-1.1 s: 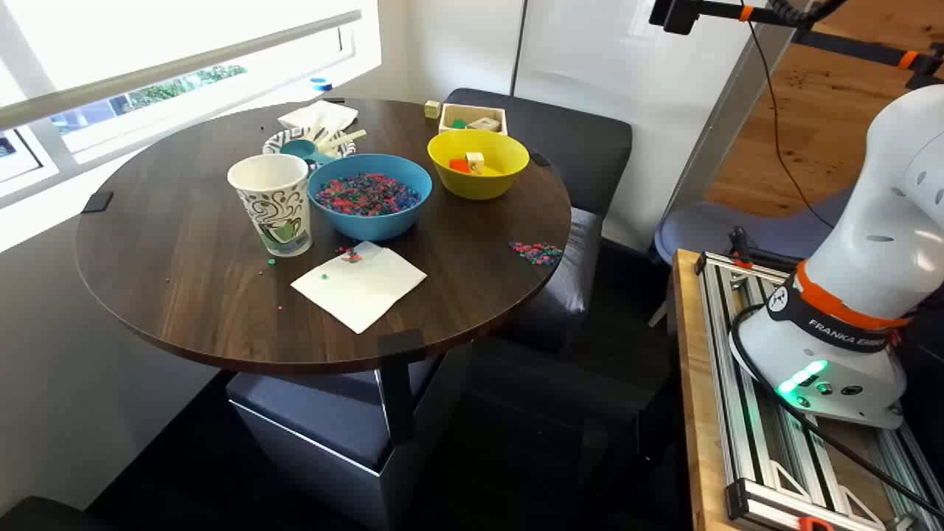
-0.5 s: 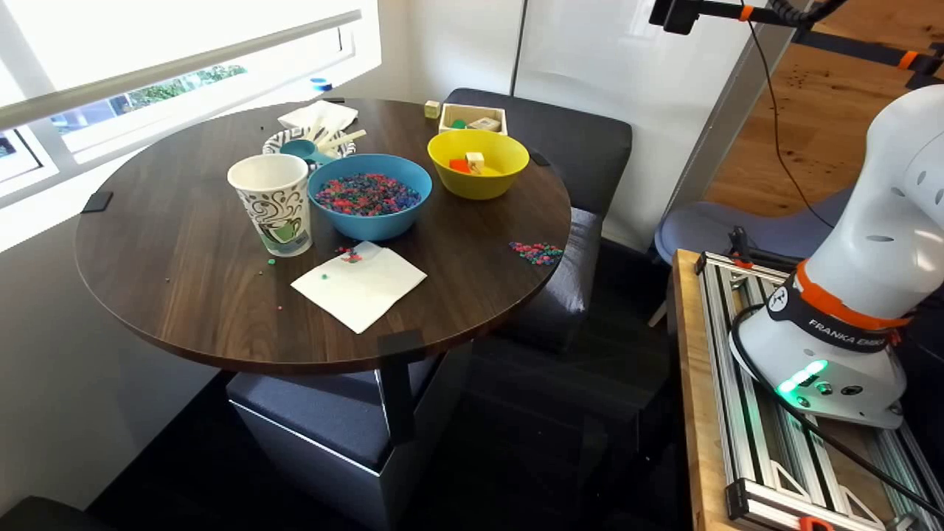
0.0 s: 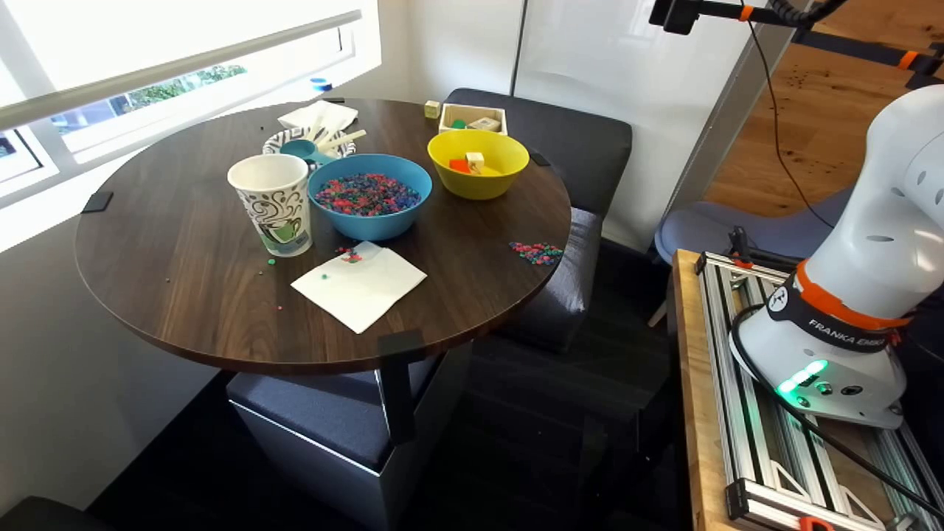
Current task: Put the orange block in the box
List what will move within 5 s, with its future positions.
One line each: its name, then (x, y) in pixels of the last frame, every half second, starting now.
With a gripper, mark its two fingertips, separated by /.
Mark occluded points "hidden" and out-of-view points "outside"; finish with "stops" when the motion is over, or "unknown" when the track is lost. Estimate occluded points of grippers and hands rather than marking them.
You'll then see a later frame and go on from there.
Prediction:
gripper: (657, 25)/(674, 34) (650, 20)/(661, 30) (612, 3)/(591, 16) (593, 7)/(565, 18) (578, 39)/(534, 39) (551, 59)/(503, 56) (530, 89)/(477, 78) (508, 118)/(458, 111) (509, 127)/(459, 122) (497, 150)/(451, 151) (484, 167)/(443, 172)

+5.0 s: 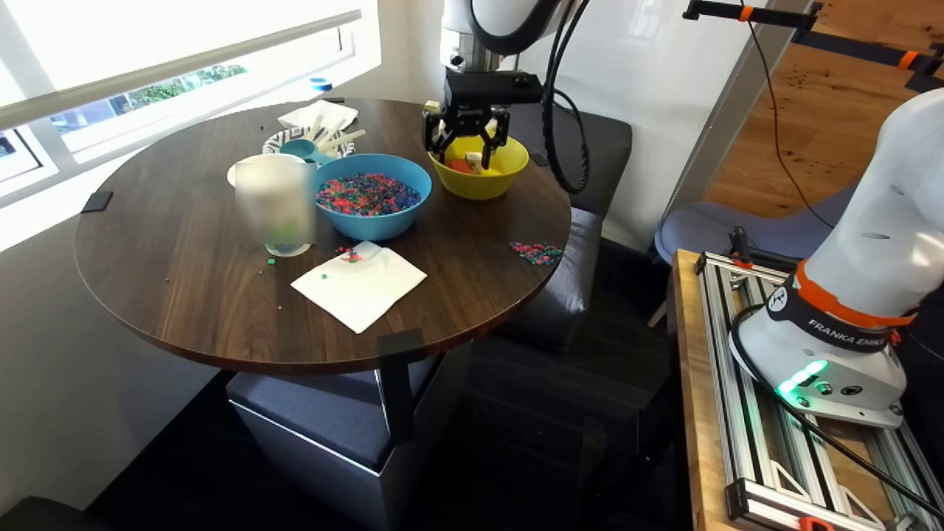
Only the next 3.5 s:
orange block: (460, 167) (462, 168) (466, 141) (471, 113) (476, 84) (482, 99) (488, 113) (493, 127)
gripper: (484, 167)/(443, 172) (473, 180)/(450, 183) (456, 151)/(439, 152) (470, 96)/(453, 91) (484, 93)/(468, 88) (494, 106)/(479, 102) (498, 125)/(476, 118) (501, 97)/(460, 81)

